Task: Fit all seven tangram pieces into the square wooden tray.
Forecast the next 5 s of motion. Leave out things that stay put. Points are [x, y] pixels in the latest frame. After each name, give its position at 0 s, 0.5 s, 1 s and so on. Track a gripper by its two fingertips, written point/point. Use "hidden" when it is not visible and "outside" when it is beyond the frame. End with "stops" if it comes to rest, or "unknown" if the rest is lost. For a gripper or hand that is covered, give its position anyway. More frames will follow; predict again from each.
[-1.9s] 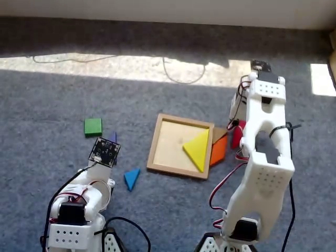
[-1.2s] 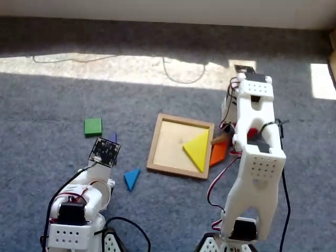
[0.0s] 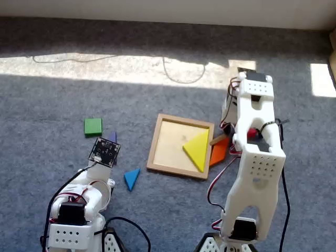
red large triangle: [243, 132] [241, 132] [241, 129] [240, 129] [239, 130] [238, 131] stops
right gripper: [227, 134]/[258, 135] [228, 134]/[253, 134] [230, 122]/[251, 122] [226, 125]/[247, 123] [226, 129]/[251, 128] [228, 128]/[254, 129] [228, 130]/[253, 130] [228, 127]/[252, 128] [230, 118]/[252, 120] [223, 130]/[254, 131] [221, 132]/[251, 133]

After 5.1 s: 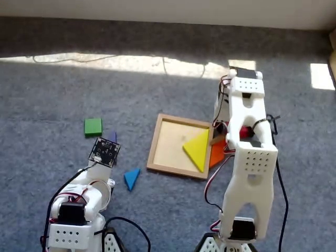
red large triangle: [236, 130] [233, 129] [230, 128] [230, 129] [231, 129] [233, 133] [236, 145] [234, 154] stops
right gripper: [220, 132]/[250, 133] [222, 128]/[247, 128] [223, 123]/[243, 124] [219, 128]/[238, 125] [216, 137]/[236, 129] [221, 136]/[239, 128] [231, 134]/[246, 129] [233, 135]/[247, 131] [231, 145]/[247, 143] [229, 152]/[247, 153] [228, 151]/[247, 152]

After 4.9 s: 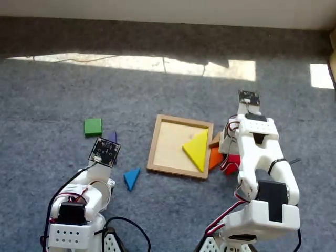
right gripper: [228, 151]/[247, 152] [227, 150]/[246, 152] [226, 152]/[245, 152] [224, 153]/[243, 153] [223, 154]/[242, 153] [213, 161]/[232, 157] [203, 169]/[222, 162] [218, 163]/[237, 160] [224, 160]/[243, 159] stops

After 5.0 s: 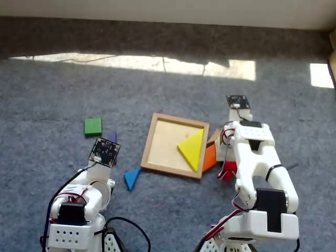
red large triangle: [231, 160] [228, 160] [227, 160] [228, 155] [226, 144] [224, 141] [223, 138] [221, 135] [221, 133] [221, 132] [224, 128]
brown triangle: [215, 138] [215, 138] [214, 138] [210, 135] [209, 134] stops
right gripper: [224, 159]/[240, 159] [222, 159]/[239, 158] [220, 164]/[238, 162] [222, 159]/[236, 157] [222, 152]/[237, 150] [219, 146]/[235, 143] [217, 142]/[233, 138] [216, 138]/[231, 133] [214, 137]/[228, 131] [215, 138]/[226, 131] [219, 133]/[229, 127]

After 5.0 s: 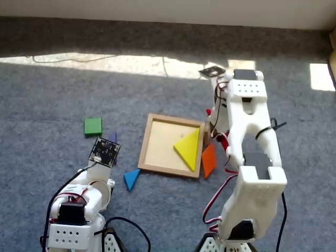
red large triangle: [224, 128] [200, 129] [173, 151] [171, 153] [172, 152] [171, 155] [173, 161] [177, 163] [175, 162] [169, 161] [170, 160]
right gripper: [219, 133]/[229, 127] [197, 139]/[206, 131] [171, 159]/[179, 149] [168, 157]/[177, 147] [167, 150]/[177, 141] [165, 149]/[175, 142] [163, 154]/[175, 147] [170, 157]/[183, 151] [178, 166]/[191, 159] [172, 172]/[184, 164] [179, 167]/[191, 160]

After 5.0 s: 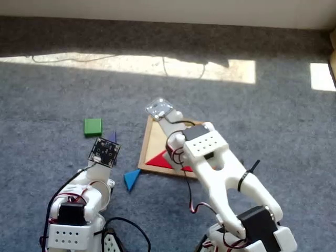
orange parallelogram: hidden [208, 161] [210, 161] [209, 155] [188, 144] [163, 138] [150, 137] [152, 140] [151, 141] [150, 143] hidden
right gripper: [179, 167]/[191, 160] [203, 159]/[217, 156] [203, 164]/[218, 159] [202, 158]/[216, 154] [182, 147]/[195, 145] [158, 140]/[171, 139] [145, 139]/[158, 138] [144, 139]/[159, 138] [149, 140]/[163, 138] [146, 150]/[159, 147] [145, 156]/[158, 152]

